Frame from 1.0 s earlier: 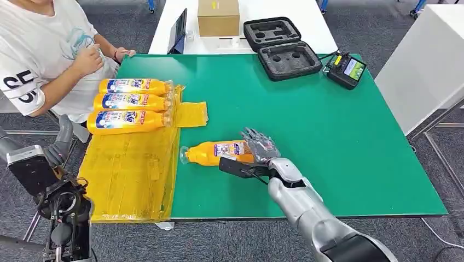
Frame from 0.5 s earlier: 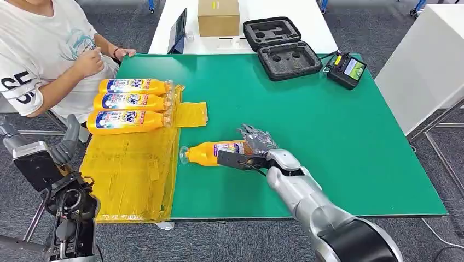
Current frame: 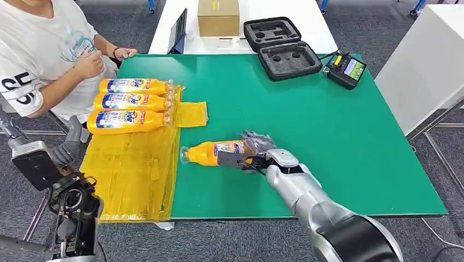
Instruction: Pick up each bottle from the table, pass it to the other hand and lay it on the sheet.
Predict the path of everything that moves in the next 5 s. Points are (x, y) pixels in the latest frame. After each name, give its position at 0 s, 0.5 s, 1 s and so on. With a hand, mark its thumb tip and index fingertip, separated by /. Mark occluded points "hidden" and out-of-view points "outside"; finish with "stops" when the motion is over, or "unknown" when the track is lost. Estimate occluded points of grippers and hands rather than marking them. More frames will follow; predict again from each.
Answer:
orange detergent bottle: (221, 153) (211, 138) (200, 123) (203, 118) (209, 116) (197, 128) (180, 143) (166, 155) (163, 154) (135, 144) (125, 147)
left robot hand: (74, 117)/(1, 114) (88, 124)/(25, 116) (102, 131)/(50, 118) (117, 141)/(78, 123) (133, 153)/(107, 130) (151, 156)/(124, 137) (168, 158)/(138, 143) (182, 159)/(149, 148) (180, 156)/(145, 146) (155, 145)/(115, 137) (143, 155)/(130, 134)
right robot hand: (240, 161)/(241, 135) (231, 155)/(235, 125) (222, 149)/(229, 116) (218, 150)/(231, 117) (216, 153)/(235, 121) (205, 164)/(223, 133) (190, 176)/(207, 146) (179, 187)/(192, 156) (179, 189)/(187, 151) (181, 177)/(198, 122) (177, 172)/(201, 107)

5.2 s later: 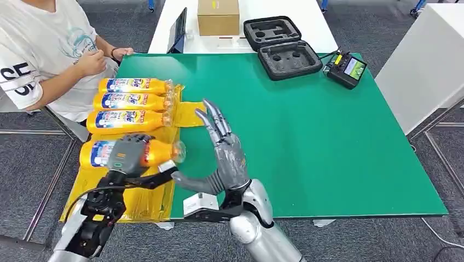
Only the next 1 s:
orange detergent bottle: (130, 153) (136, 159) (141, 164)
left robot hand: (146, 166)/(152, 137) (151, 174)/(160, 139) (157, 181)/(169, 142)
right robot hand: (173, 174)/(196, 110) (168, 179)/(184, 118) (163, 183)/(172, 126)

